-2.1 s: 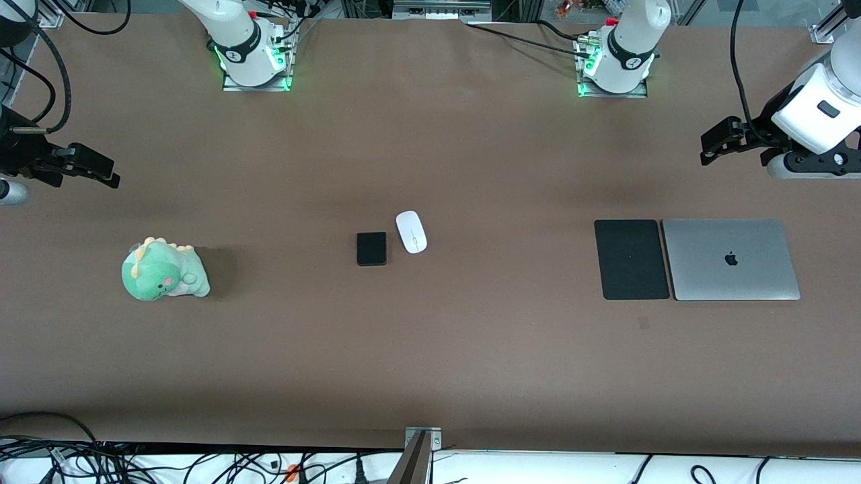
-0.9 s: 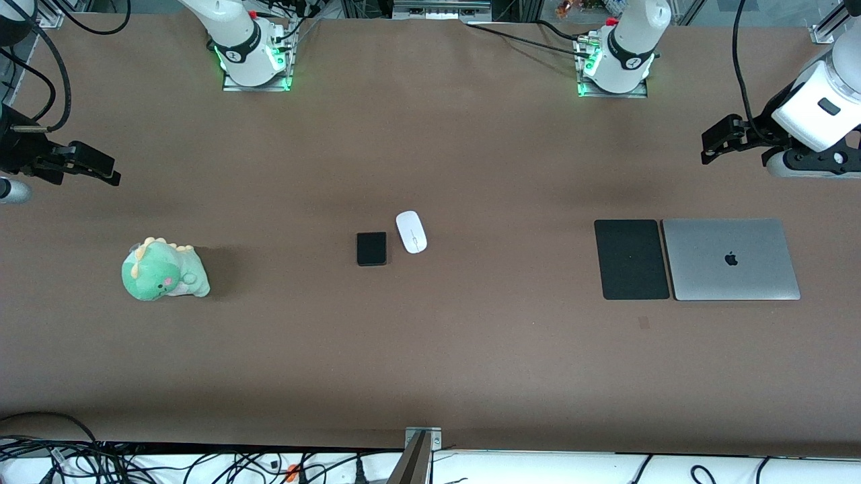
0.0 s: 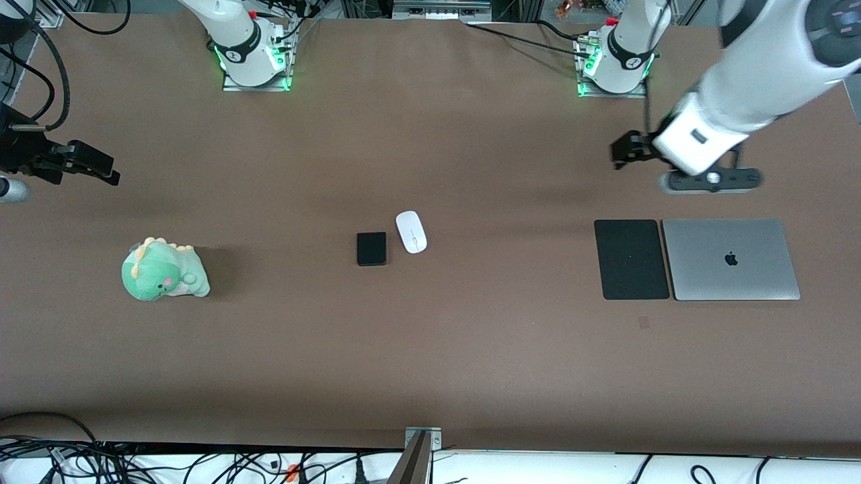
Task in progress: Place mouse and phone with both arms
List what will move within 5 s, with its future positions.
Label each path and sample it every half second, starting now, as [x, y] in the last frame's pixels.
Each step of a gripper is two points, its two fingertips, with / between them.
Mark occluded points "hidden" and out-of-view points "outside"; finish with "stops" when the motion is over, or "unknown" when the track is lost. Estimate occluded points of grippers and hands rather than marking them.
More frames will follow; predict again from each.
white computer mouse: [412, 231] [412, 231] [412, 231] [412, 231] [412, 231] [414, 236] [462, 269] hidden hidden hidden [630, 258]
robot's left gripper: [619, 164]/[670, 163] [484, 194]/[527, 187] [416, 213]/[452, 200] [389, 226]/[421, 213] [392, 232]/[422, 219] [399, 233]/[420, 226] [444, 264]/[467, 260] [547, 262]/[571, 263] [628, 250]/[652, 255] [620, 250]/[645, 256] [623, 254]/[658, 262]
robot's right gripper: [63, 179]/[115, 181] [64, 179]/[116, 180] [64, 179]/[116, 180] [66, 178]/[117, 179] [66, 178]/[118, 179] [67, 178]/[118, 179] [76, 180]/[128, 179] [146, 200]/[192, 200] [229, 239]/[271, 242] [294, 262]/[331, 266] [322, 262]/[358, 265]

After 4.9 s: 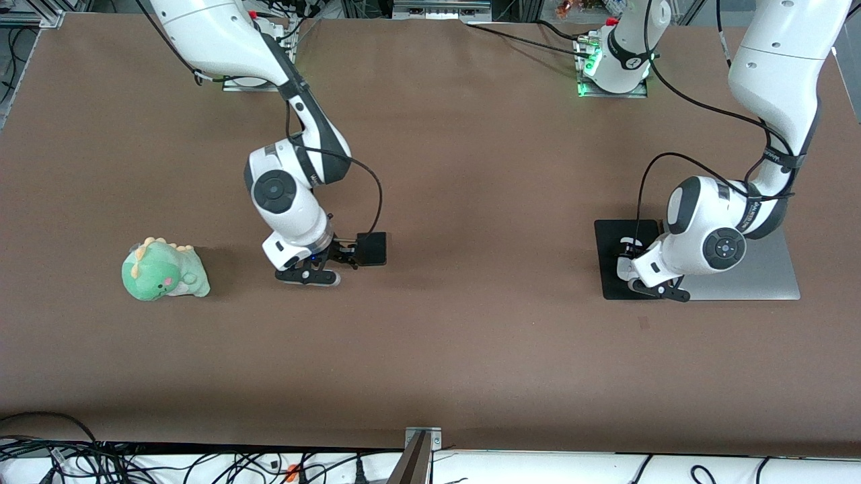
small black phone: [371, 249] [371, 249] [371, 249] [371, 249] [371, 249] [325, 265] [277, 282] [254, 278] stops
robot's left gripper: [619, 253]/[654, 261] [648, 251]/[689, 260] [710, 186]/[765, 194] [712, 160]/[771, 167] [727, 160]/[785, 163] stops
robot's right gripper: [319, 263]/[354, 266] [337, 255]/[372, 257] [346, 250]/[381, 252] [356, 254]/[390, 254] [359, 257]/[388, 257] [335, 269]/[365, 266] [263, 295]/[293, 292] [237, 286]/[266, 286] [234, 282]/[270, 282] [190, 288]/[229, 287] [111, 230]/[154, 230]

